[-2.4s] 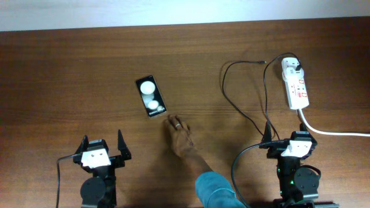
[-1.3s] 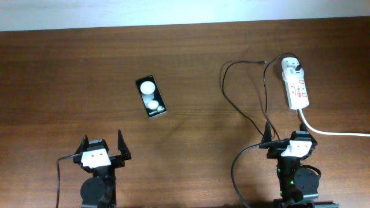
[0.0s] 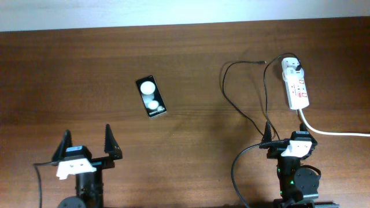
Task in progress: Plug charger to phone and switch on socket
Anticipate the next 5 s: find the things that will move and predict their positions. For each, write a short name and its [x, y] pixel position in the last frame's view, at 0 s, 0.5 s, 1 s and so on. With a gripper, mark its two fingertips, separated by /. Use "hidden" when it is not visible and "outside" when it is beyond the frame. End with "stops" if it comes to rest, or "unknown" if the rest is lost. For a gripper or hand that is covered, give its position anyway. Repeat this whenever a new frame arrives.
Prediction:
black smartphone: [151, 96] [151, 96] [151, 96] [151, 96] [151, 96] [151, 96] [151, 96] [150, 97] [149, 99] [147, 84] [146, 80]
robot's left gripper: [71, 130]/[107, 124] [83, 78]/[120, 77] [115, 83]/[145, 76] [131, 68]/[159, 55] [140, 107]/[163, 96] [141, 107]/[163, 97] [143, 105]/[162, 97] [143, 107]/[161, 99] [143, 108]/[160, 101] [139, 92]/[157, 85] [138, 87]/[157, 80]

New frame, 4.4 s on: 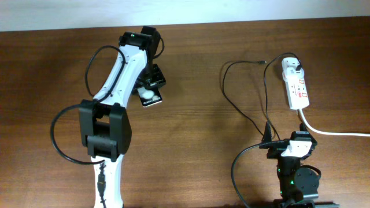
black smartphone: [147, 86] [146, 77] [147, 92] [148, 108] [149, 123] [148, 123] [148, 124] [149, 124] [156, 115] [184, 101] [182, 95]
robot's left gripper: [140, 94]/[158, 88] [138, 87]/[157, 80] [149, 93]/[167, 89] [106, 90]/[140, 81] [134, 117]/[160, 113] [134, 120]/[160, 118] [138, 124]/[159, 122] [140, 124]/[159, 123] [148, 114]/[166, 112] [181, 105]/[190, 97] [177, 97]/[179, 78]

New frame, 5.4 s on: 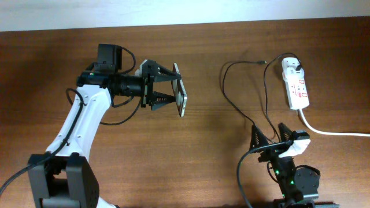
black smartphone: [180, 90] [180, 90] [180, 90] [180, 90] [180, 90] [177, 88] [213, 92] [226, 112] [198, 106] [180, 112] [166, 116]
robot's left gripper: [177, 97]/[179, 77] [177, 97]/[179, 77] [177, 97]/[179, 77] [177, 97]/[179, 77] [177, 97]/[179, 77] [176, 96]/[178, 76] [170, 93]/[176, 72] [93, 133]/[119, 115] [132, 137]/[138, 120] [153, 125]/[148, 106] [165, 115]/[162, 103]
robot's right gripper: [255, 126]/[279, 124] [236, 142]/[243, 138] [219, 104]/[244, 101] [171, 111]/[203, 101] [174, 101]/[192, 98] [182, 99]/[182, 99] [217, 104]/[218, 104] [230, 120]/[230, 121] [203, 113]/[203, 114] [180, 114]/[180, 114] [172, 123]/[173, 123]

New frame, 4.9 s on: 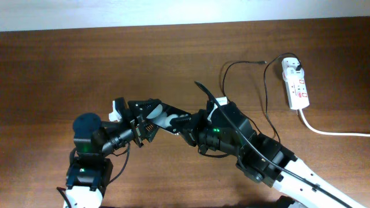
black smartphone: [166, 117] [163, 113] [158, 110] [175, 108] [174, 104] [168, 100] [168, 101] [168, 101] [168, 101] [170, 103] [173, 106]
black charging cable: [258, 97] [258, 97] [258, 97] [258, 97] [258, 97] [259, 97] [260, 99] [263, 102] [265, 105] [267, 110] [264, 117]
robot's left gripper: [162, 117]/[158, 101] [164, 110]/[163, 109] [156, 108]/[156, 107] [177, 107]/[177, 106] [176, 101]/[176, 101] [170, 99]/[171, 99] [170, 99]/[170, 98] [170, 99]/[170, 98] [170, 99]/[170, 98] [172, 101]/[172, 101] [177, 106]/[177, 106]
robot's right gripper: [173, 122]/[173, 123] [172, 120]/[172, 121] [209, 136]/[219, 148] [234, 133]/[252, 155] [241, 81]/[254, 96] [242, 53]/[254, 67] [237, 62]/[240, 65] [218, 91]/[221, 92] [227, 79]/[235, 81] [226, 89]/[226, 89] [238, 124]/[238, 124]

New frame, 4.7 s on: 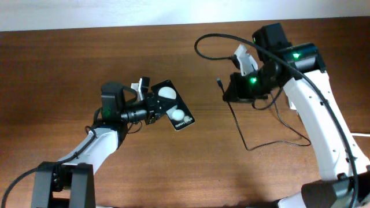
black smartphone: [173, 105] [174, 106] [174, 107] [174, 107] [173, 107] [174, 108] [175, 109] [175, 109] [175, 106] [183, 113] [189, 97]
black charging cable: [268, 113] [261, 120] [253, 128] [250, 130] [249, 130] [248, 130] [247, 131] [250, 132] [250, 132] [251, 134] [251, 129]
robot's left gripper: [175, 103]/[176, 103] [178, 106]/[178, 106] [178, 106]/[178, 106] [177, 106]/[177, 106] [177, 106]/[177, 106] [175, 103]/[175, 103] [179, 108]/[179, 107] [178, 107]/[178, 107] [179, 105]/[179, 105] [187, 113]/[187, 113] [189, 71]/[189, 71]
robot's right gripper: [225, 98]/[225, 98] [215, 152]/[215, 152] [200, 153]/[201, 153] [196, 149]/[196, 149] [194, 148]/[194, 148] [194, 142]/[194, 142] [188, 143]/[195, 140] [188, 145]/[189, 145] [185, 143]/[185, 142] [217, 133]/[232, 129] [262, 145]/[290, 138]

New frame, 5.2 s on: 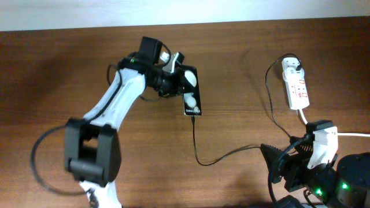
black smartphone: [191, 91] [198, 94] [197, 99] [206, 104] stops
black charging cable: [250, 127] [251, 128] [253, 129] [257, 132] stops
robot's left gripper: [194, 88]/[194, 88] [201, 93]/[201, 93] [200, 99]/[200, 99] [204, 103]/[207, 103] [199, 103]/[212, 101] [185, 102]/[205, 95] [119, 117]/[146, 109] [83, 130]/[119, 122] [78, 161]/[115, 152] stops
robot's right gripper: [262, 146]/[290, 139] [261, 156]/[294, 147] [261, 156]/[294, 148] [261, 156]/[294, 148] [261, 156]/[294, 148] [261, 156]/[295, 148] [261, 156]/[294, 148] [261, 154]/[294, 146] [271, 162]/[288, 159] [257, 139]/[257, 139] [252, 103]/[252, 103]

